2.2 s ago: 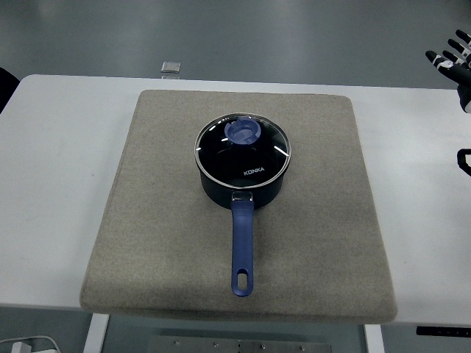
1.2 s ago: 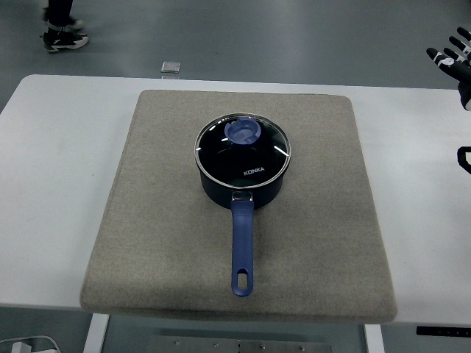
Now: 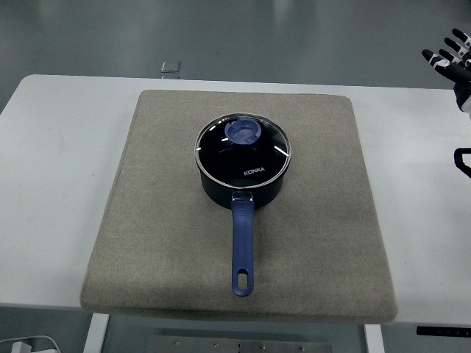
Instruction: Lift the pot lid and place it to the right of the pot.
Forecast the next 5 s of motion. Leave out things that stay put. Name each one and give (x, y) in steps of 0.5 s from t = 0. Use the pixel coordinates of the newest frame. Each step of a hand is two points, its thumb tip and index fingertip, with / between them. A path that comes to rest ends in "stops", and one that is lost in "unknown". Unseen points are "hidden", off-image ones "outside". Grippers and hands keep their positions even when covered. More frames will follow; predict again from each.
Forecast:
white and black robot hand: (424, 52)/(440, 51) (424, 43)/(439, 36) outside outside outside (308, 84)/(270, 20) (290, 129)/(245, 80) (265, 133)/(218, 88) (257, 142)/(209, 102) (259, 148)/(211, 113) (260, 147)/(212, 113)

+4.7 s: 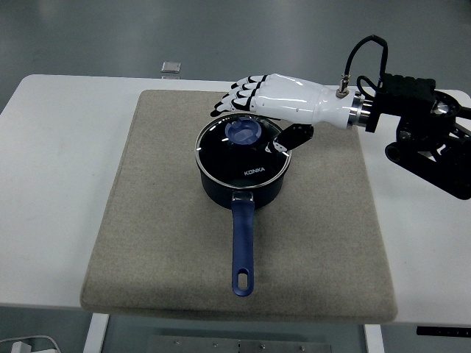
white and black robot hand: (261, 149)/(212, 115) (259, 146)/(213, 112) (255, 150)/(209, 119) (258, 147)/(213, 114) (259, 144)/(214, 112) (255, 145)/(211, 118) (248, 147)/(207, 123) (247, 148)/(211, 130) stops

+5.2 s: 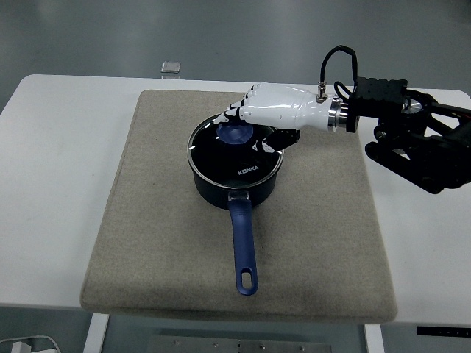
glass lid with blue knob: (235, 150) (235, 145) (249, 116) (280, 93) (303, 88) (326, 102) (334, 123) (325, 127) (321, 131) (319, 134) (319, 137)
white and black robot hand: (247, 144)/(212, 126) (247, 140)/(211, 121) (257, 112)/(225, 93) (287, 89)/(258, 68) (309, 84)/(282, 62) (331, 97)/(305, 77) (338, 118)/(313, 99) (331, 123)/(307, 102) (327, 128)/(304, 105) (325, 131)/(303, 109) (325, 134)/(304, 112)

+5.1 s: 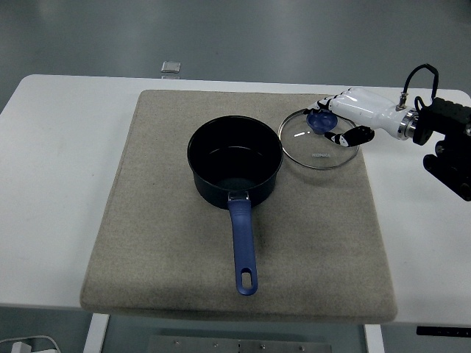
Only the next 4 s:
white and black robot hand: (325, 135)/(304, 113) (329, 141)/(305, 111) (334, 134)/(307, 97) (338, 104)/(312, 62) (341, 65)/(320, 13) (345, 26)/(342, 0) (348, 6)/(358, 5) (346, 27)/(362, 25) (341, 35)/(357, 33)

